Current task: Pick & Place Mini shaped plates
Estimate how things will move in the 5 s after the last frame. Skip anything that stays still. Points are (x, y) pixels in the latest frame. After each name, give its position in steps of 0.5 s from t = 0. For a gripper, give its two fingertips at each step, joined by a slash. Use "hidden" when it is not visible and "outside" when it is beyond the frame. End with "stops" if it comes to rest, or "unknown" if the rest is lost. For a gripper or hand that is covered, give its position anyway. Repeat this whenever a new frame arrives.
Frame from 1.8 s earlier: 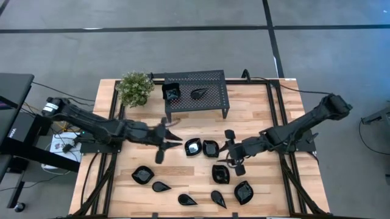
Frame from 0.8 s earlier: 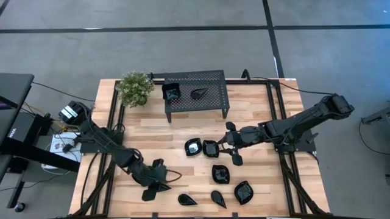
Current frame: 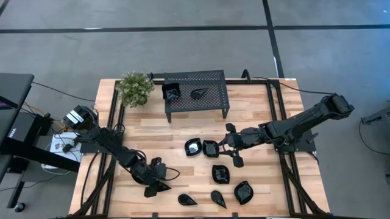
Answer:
black teardrop-shaped mini plate: (160, 187) (171, 182) (190, 120) (195, 92) (196, 90) (197, 91) stops
robot's left gripper: (165, 180)/(164, 185) (173, 178)/(173, 178) (194, 112)/(194, 112) (198, 87)/(198, 87) (197, 89)/(197, 89) (197, 86)/(197, 87) (201, 90)/(201, 94) (194, 120)/(193, 124) (186, 146)/(184, 149) stops
robot's right gripper: (217, 154)/(216, 147) (217, 154)/(216, 147) (217, 153)/(215, 146) (216, 150)/(215, 143) (216, 150)/(215, 143) (216, 150)/(215, 143) (216, 150)/(214, 143) (213, 156)/(212, 149) (206, 189)/(205, 183) (213, 204)/(216, 198) (212, 203)/(215, 196)

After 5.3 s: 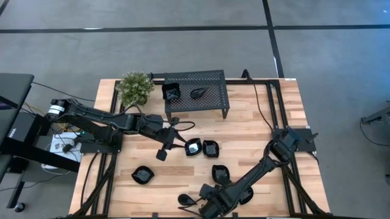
robot's left gripper: (187, 143)/(185, 147) (187, 143)/(185, 147) (187, 143)/(186, 147) (187, 143)/(186, 147) (187, 143)/(186, 147) (187, 142)/(185, 146) (180, 129)/(179, 134) (176, 127)/(175, 131) stops
robot's right gripper: (212, 201)/(215, 195) (217, 202)/(220, 196) (220, 199)/(222, 195) (218, 201)/(221, 193) (220, 200)/(221, 197) (211, 189)/(211, 189) (201, 142)/(201, 142) (200, 149)/(200, 149) (199, 150)/(199, 150) (198, 146)/(198, 146) (195, 115)/(195, 115)

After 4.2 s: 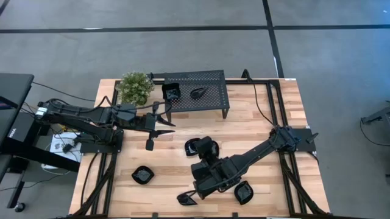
robot's left gripper: (176, 126)/(175, 131) (176, 126)/(175, 131) (176, 126)/(176, 130) (176, 125)/(176, 130) (176, 125)/(176, 130) (177, 125)/(176, 130) (177, 125)/(176, 129) (177, 125)/(176, 129) (177, 124)/(176, 129) (177, 124)/(176, 128) (183, 121)/(183, 126)
robot's right gripper: (199, 148)/(199, 148) (200, 129)/(200, 129) (194, 107)/(194, 107) (195, 96)/(195, 96) (196, 94)/(196, 94) (195, 91)/(195, 91) (196, 89)/(196, 89) (199, 93)/(199, 93) (197, 92)/(197, 91) (198, 95)/(197, 93) (208, 106)/(208, 103)

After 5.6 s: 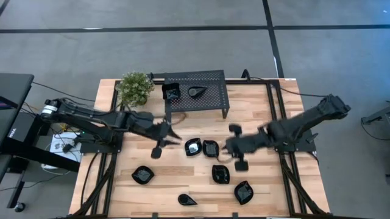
black teardrop-shaped mini plate: (186, 200) (186, 200) (186, 200) (186, 200) (186, 200) (187, 198) (188, 175) (190, 117) (196, 92) stops
robot's left gripper: (182, 140)/(181, 144) (183, 178)/(181, 181) (186, 190)/(184, 193) (187, 193)/(185, 196) (187, 194)/(186, 197) (186, 196)/(186, 196) (187, 177)/(187, 177) (187, 108)/(187, 108) (196, 87)/(196, 87) (193, 84)/(193, 84) (193, 86)/(193, 86)
robot's right gripper: (222, 152)/(222, 149) (216, 158)/(216, 155) (217, 162)/(217, 159) (217, 162)/(217, 159) (217, 162)/(217, 160) (217, 163)/(217, 160) (217, 163)/(217, 160) (213, 154)/(212, 151) (208, 116)/(209, 113) (205, 108)/(205, 107) (202, 103)/(202, 103)

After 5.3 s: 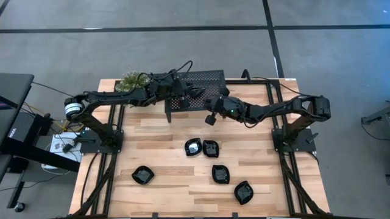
robot's left gripper: (193, 85)/(193, 87) (192, 84)/(192, 85) (193, 95)/(193, 96) (180, 119)/(180, 119) (175, 124)/(175, 124) (175, 124)/(175, 124) (175, 124)/(175, 124) (175, 124)/(175, 124) (174, 125)/(174, 126) (170, 140)/(170, 140) (170, 139)/(170, 139)
robot's right gripper: (203, 100)/(203, 100) (201, 101)/(201, 101) (201, 103)/(201, 103) (191, 95)/(191, 95) (191, 92)/(191, 92) (190, 84)/(190, 84) (190, 86)/(190, 86) (192, 86)/(192, 86) (198, 92)/(198, 92) (207, 142)/(207, 142) (206, 158)/(206, 154)

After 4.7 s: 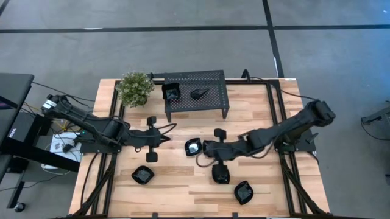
black leaf-shaped mini plate: (211, 148) (211, 148) (211, 145) (212, 131) (214, 113) (220, 87) (218, 90) stops
robot's right gripper: (205, 152)/(205, 152) (210, 158)/(210, 153) (211, 154)/(212, 149) (213, 148)/(213, 147) (218, 120)/(218, 120) (221, 98)/(221, 98) (220, 99)/(220, 97) (207, 124)/(208, 119) (184, 159)/(185, 154) (188, 151)/(190, 148) (185, 151)/(187, 147)

